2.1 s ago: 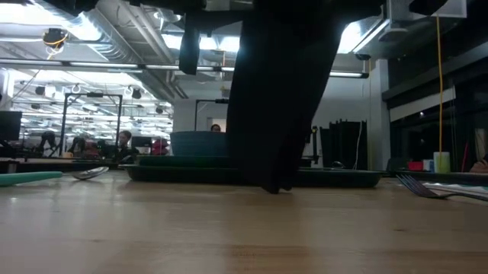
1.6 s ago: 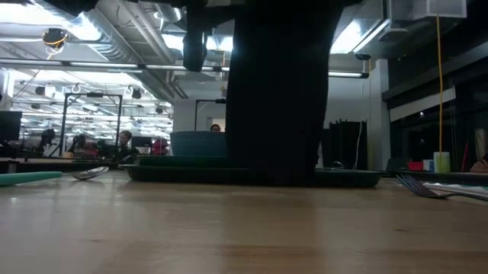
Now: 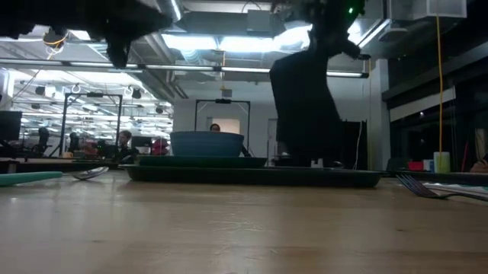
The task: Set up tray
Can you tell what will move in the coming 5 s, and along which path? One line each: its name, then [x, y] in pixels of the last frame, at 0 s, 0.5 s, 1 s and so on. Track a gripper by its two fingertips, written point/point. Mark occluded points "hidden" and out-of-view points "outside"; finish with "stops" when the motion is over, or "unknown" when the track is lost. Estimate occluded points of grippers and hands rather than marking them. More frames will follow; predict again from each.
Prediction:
black cloth napkin: [307, 105] [296, 109] [294, 116] [295, 132] [296, 140] [300, 149] [307, 155] [308, 155] [310, 155] [312, 157] [314, 160]
robot's left gripper: [172, 23]/[172, 23] [183, 68]/[183, 68] stops
robot's right gripper: [306, 71]/[306, 71] [302, 78]/[301, 77] [299, 81]/[298, 81] [301, 112]/[300, 111] [300, 121]/[299, 121] [303, 145]/[302, 144] [314, 156]/[312, 155] [314, 156]/[309, 154] [317, 158]/[313, 156] [317, 157]/[313, 156] [321, 181]/[312, 175]

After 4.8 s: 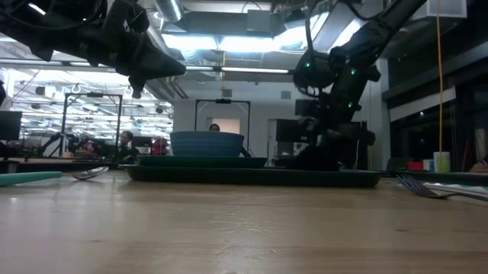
black cloth napkin: [314, 160] [315, 161] [317, 161] [319, 163] [321, 167] stops
robot's left gripper: [185, 70]/[185, 70] [185, 71]/[185, 71] [185, 71]/[185, 71] [185, 71]/[185, 71] [185, 71]/[185, 71] [179, 66]/[179, 66] [157, 76]/[157, 76] [143, 61]/[143, 61] stops
robot's right gripper: [319, 173]/[311, 169] [320, 175]/[310, 170] [323, 169]/[313, 167] [322, 165]/[312, 163] [316, 148]/[307, 149] [299, 119]/[296, 120] [291, 114]/[291, 114] [306, 126]/[306, 126] [359, 108]/[359, 108] [415, 111]/[416, 112] [445, 144]/[448, 144]

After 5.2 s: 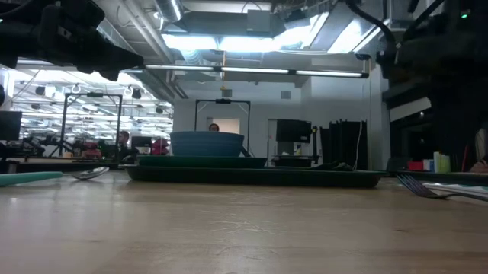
metal fork: [451, 194] [451, 194] [451, 194] [451, 194] [451, 194] [449, 194] [418, 163] [370, 110] [329, 84] [297, 96] [300, 106]
robot's right gripper: [447, 158]/[452, 159] [455, 174]/[465, 175] [453, 178]/[463, 179] [459, 204]/[470, 203] [456, 209]/[467, 208] [457, 208]/[458, 208] [409, 176]/[410, 176] [342, 103]/[343, 103] [288, 75]/[289, 75] [271, 88]/[272, 88] [299, 110]/[299, 110]

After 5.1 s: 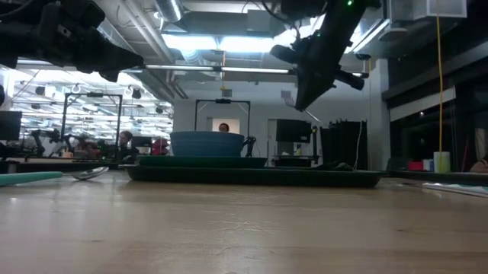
metal fork: [301, 107] [298, 128] [300, 143] [302, 157] [303, 163] [305, 166] [305, 168] [304, 169] stops
robot's right gripper: [300, 111]/[300, 111] [292, 122]/[293, 122] [299, 147]/[300, 147] [305, 161]/[306, 161] [308, 168]/[309, 168] [305, 169]/[306, 169] [307, 176]/[308, 176] [306, 176]/[309, 176] [303, 175]/[306, 175] stops

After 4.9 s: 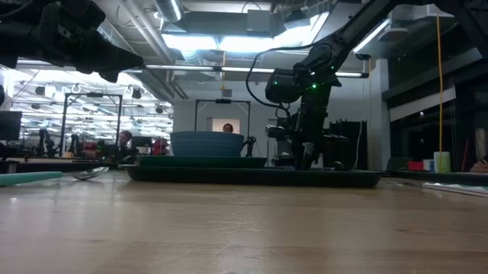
robot's left gripper: [143, 62]/[142, 62] [143, 62]/[142, 62] [143, 62]/[142, 62] [143, 62]/[142, 62] [143, 62]/[142, 62] [143, 62]/[142, 62] [143, 62]/[142, 62] [143, 62]/[142, 62] [136, 55]/[136, 55] [135, 77]/[135, 77] [130, 89]/[130, 89]
robot's right gripper: [299, 174]/[303, 175] [306, 176]/[310, 176] [305, 176]/[309, 176] [306, 175]/[310, 175] [306, 175]/[310, 175] [303, 175]/[313, 176] [298, 159]/[311, 160] [278, 125]/[290, 125] [291, 112]/[304, 112] [264, 79]/[277, 84] [265, 88]/[276, 95]

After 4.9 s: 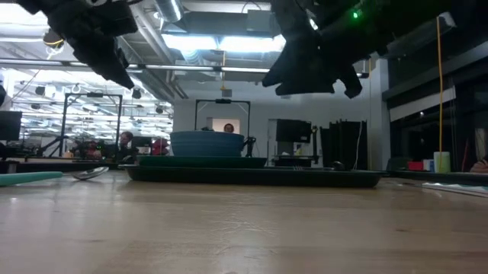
robot's left gripper: [132, 87]/[132, 87] [123, 84]/[123, 84] [100, 96]/[100, 96] [101, 96]/[100, 96] [114, 96]/[104, 95] [111, 108]/[98, 105] [122, 133]/[108, 130] [117, 154]/[104, 151] [112, 170]/[100, 167] [104, 178]/[91, 175] [102, 176]/[92, 174]
robot's right gripper: [264, 87]/[276, 94] [264, 89]/[272, 94] [260, 88]/[267, 93] [256, 90]/[263, 94] [255, 93]/[262, 97] [255, 93]/[262, 97] [259, 100]/[266, 103] [261, 102]/[267, 105] [264, 107]/[270, 109] stops

